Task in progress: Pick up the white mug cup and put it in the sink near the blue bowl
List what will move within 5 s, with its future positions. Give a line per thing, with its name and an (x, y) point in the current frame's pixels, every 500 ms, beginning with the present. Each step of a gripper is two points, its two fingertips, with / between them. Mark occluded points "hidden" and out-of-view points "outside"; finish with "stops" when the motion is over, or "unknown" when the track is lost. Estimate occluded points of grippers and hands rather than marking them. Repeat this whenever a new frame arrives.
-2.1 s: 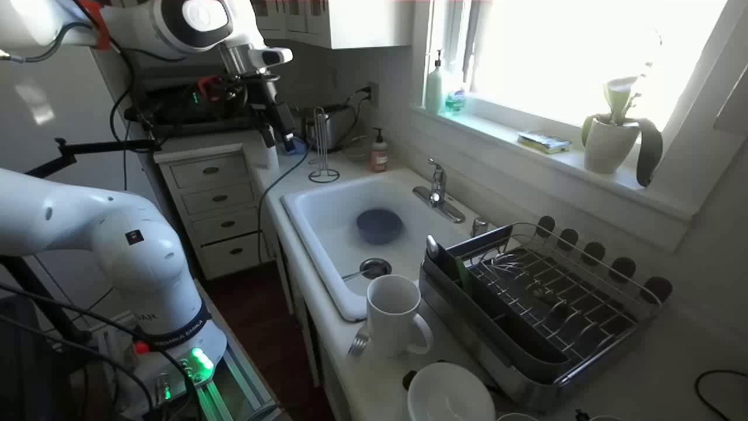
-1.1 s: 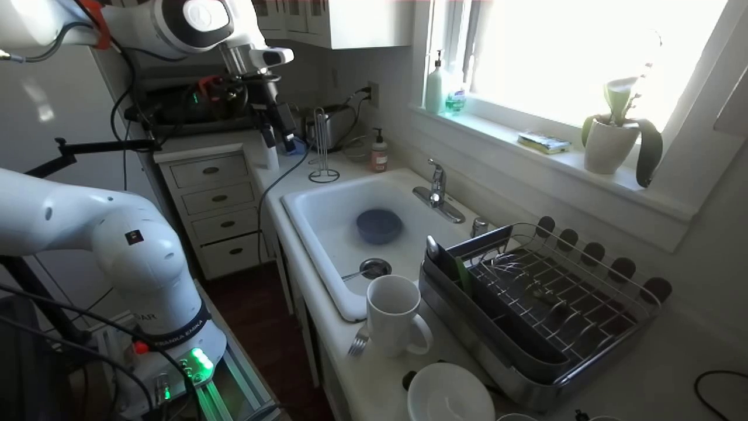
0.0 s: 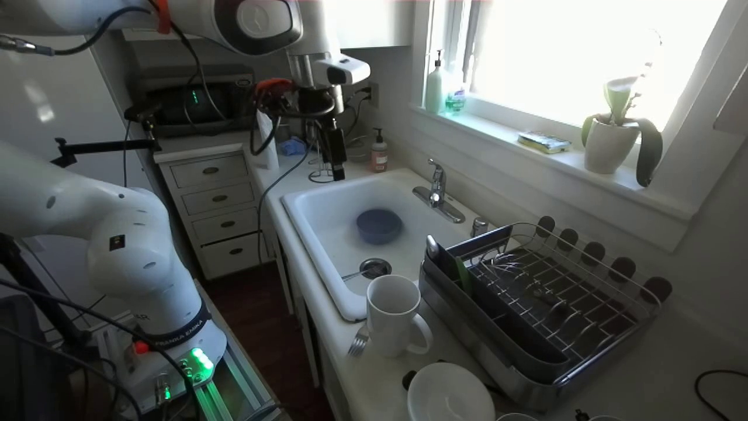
white mug: (395, 316) (395, 316) (395, 316) (395, 316) (395, 316) (395, 316) (395, 316) (392, 319) (397, 323) (382, 304) (362, 255)
gripper: (340, 179)/(330, 163) (371, 210)/(360, 190) (390, 242)/(378, 216) (393, 251)/(381, 225) (384, 266)/(374, 239) (386, 289)/(377, 259) (387, 293)/(383, 276) (387, 290)/(386, 286) (395, 294)/(394, 290) (377, 278)/(376, 274) (352, 229)/(350, 227)

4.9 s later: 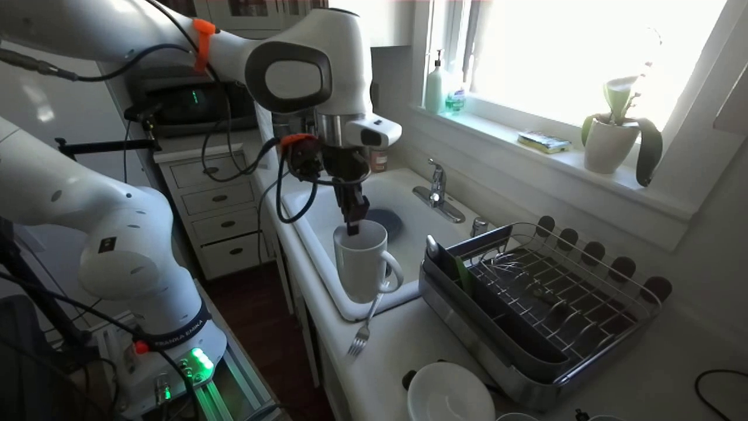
white mug: (363, 261) (350, 218) (347, 203) (347, 206) (346, 208) (341, 211) (337, 223) (337, 229) (338, 232) (340, 236) (342, 238)
gripper: (355, 236)/(353, 233) (337, 198)/(334, 197) (332, 188)/(329, 187) (334, 191)/(331, 190) (332, 194)/(329, 194) (327, 198)/(323, 198) (323, 213)/(320, 213) (323, 220)/(320, 220) (324, 222)/(321, 222) (327, 227)/(324, 227) (329, 228)/(327, 229)

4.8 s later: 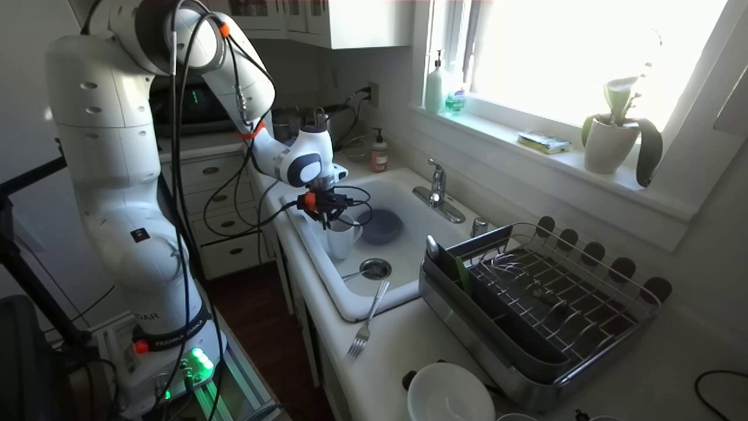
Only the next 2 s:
gripper: (329, 228)/(326, 228) (331, 230)/(328, 230) (334, 229)/(331, 229) (342, 226)/(326, 226) (343, 217)/(318, 214)

